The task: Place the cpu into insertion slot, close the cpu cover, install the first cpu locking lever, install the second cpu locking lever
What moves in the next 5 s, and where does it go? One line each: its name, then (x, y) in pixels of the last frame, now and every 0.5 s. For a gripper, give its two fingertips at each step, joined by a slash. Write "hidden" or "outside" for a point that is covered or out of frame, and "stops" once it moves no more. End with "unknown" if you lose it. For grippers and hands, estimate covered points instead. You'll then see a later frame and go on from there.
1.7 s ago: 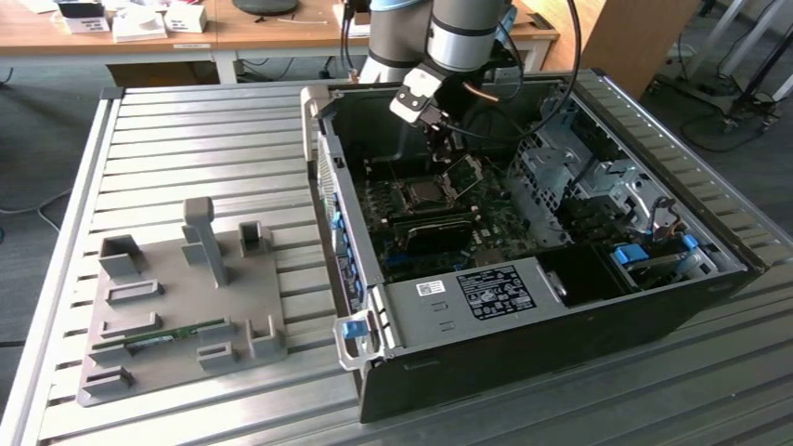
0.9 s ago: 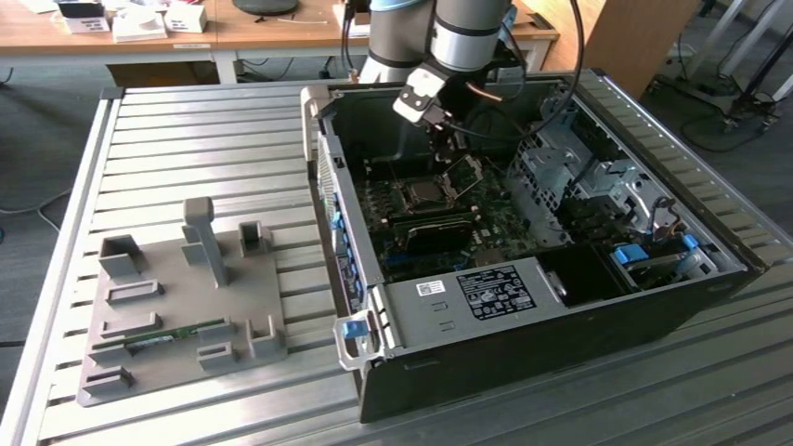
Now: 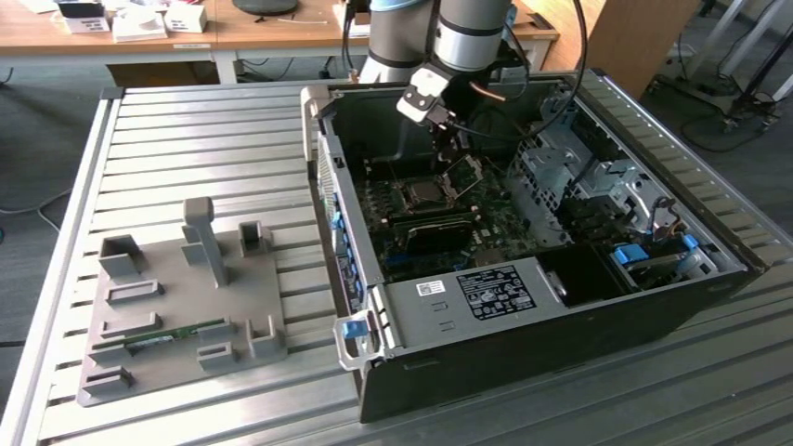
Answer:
gripper: (440, 171)/(440, 171) (441, 170)/(440, 170) (442, 166)/(441, 166) (442, 165)/(442, 165) (442, 164)/(442, 164) (442, 164)/(442, 164) (448, 163)/(448, 163) (455, 162)/(455, 162) (463, 161)/(462, 161) (470, 160)/(470, 160) (471, 160)/(471, 160)

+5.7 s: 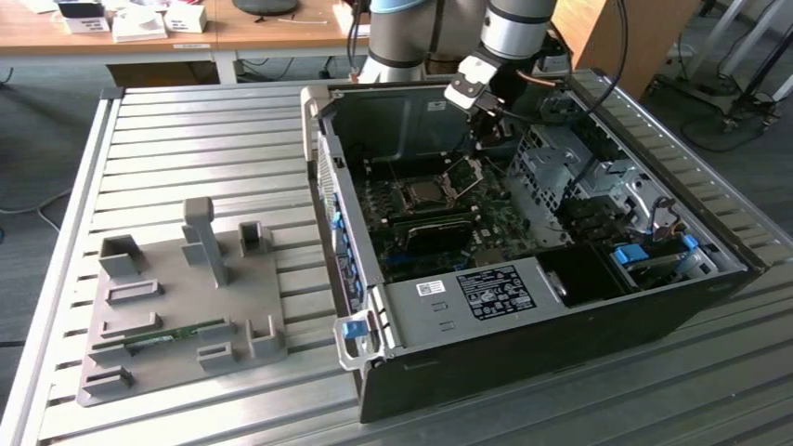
metal CPU socket cover: (462, 176) (462, 176) (462, 176) (462, 176) (462, 176) (462, 176) (462, 175) (461, 175) (453, 178) (443, 183) (432, 188)
gripper: (476, 159)/(476, 159) (484, 158)/(483, 158) (489, 157)/(488, 157) (490, 158)/(490, 158) (490, 161)/(490, 161) (489, 165)/(489, 164) (489, 167)/(488, 166) (485, 168)/(485, 168) (476, 169)/(476, 169) (464, 171)/(464, 171) (454, 173)/(454, 173)

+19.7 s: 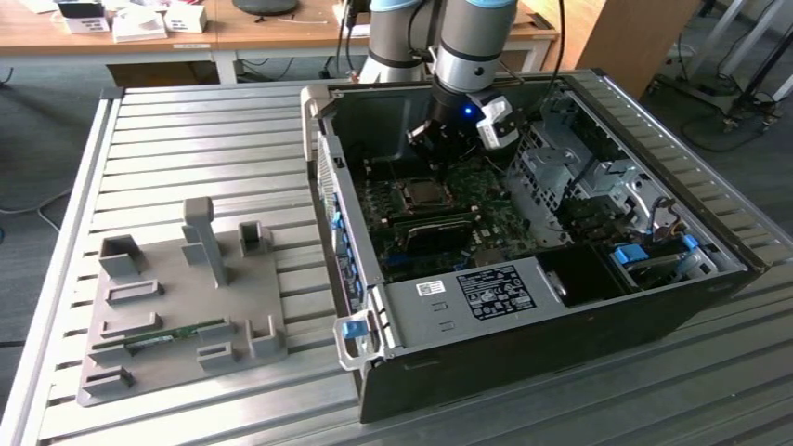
gripper: (438, 179)/(438, 179) (438, 179)/(437, 179) (437, 179)/(436, 179) (436, 179)/(436, 179) (436, 179)/(436, 179) (434, 179)/(434, 179) (430, 180)/(430, 180) (426, 181)/(426, 181) (425, 182)/(425, 182) (421, 183)/(421, 183) (418, 184)/(418, 184)

